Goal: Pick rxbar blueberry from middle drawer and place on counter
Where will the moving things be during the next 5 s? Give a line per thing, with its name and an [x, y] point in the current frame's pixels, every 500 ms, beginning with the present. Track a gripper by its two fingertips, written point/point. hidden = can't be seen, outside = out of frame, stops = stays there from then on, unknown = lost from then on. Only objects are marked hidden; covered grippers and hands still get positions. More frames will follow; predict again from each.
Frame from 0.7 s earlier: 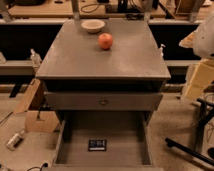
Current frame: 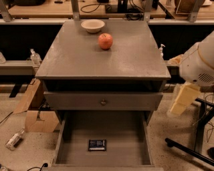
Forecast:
robot gripper with yellow fingers: [169, 62]/[171, 115] [156, 77]/[154, 126] [143, 92]/[138, 137] [135, 101]/[128, 144] [128, 108]/[122, 151] [117, 119]/[113, 159] [108, 126]/[104, 162] [102, 128]/[97, 161] [100, 127]/[96, 159] [99, 127]/[95, 159] [97, 131]/[95, 162]

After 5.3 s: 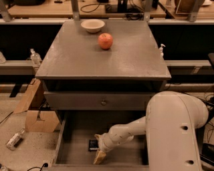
dark blue rxbar: [97, 145] [97, 148] [98, 150] [99, 150] [104, 145] [112, 137] [127, 122] [141, 108] [149, 90] [145, 74] [136, 66]
robot gripper with yellow fingers: [95, 135]/[94, 164] [93, 141]/[92, 158] [92, 143]/[92, 155] [94, 143]/[93, 155] [98, 138]/[97, 151] [106, 129]/[105, 142] [119, 115]/[119, 127] [132, 100]/[131, 113] [140, 82]/[139, 96] [136, 65]/[135, 80] [129, 57]/[127, 72]

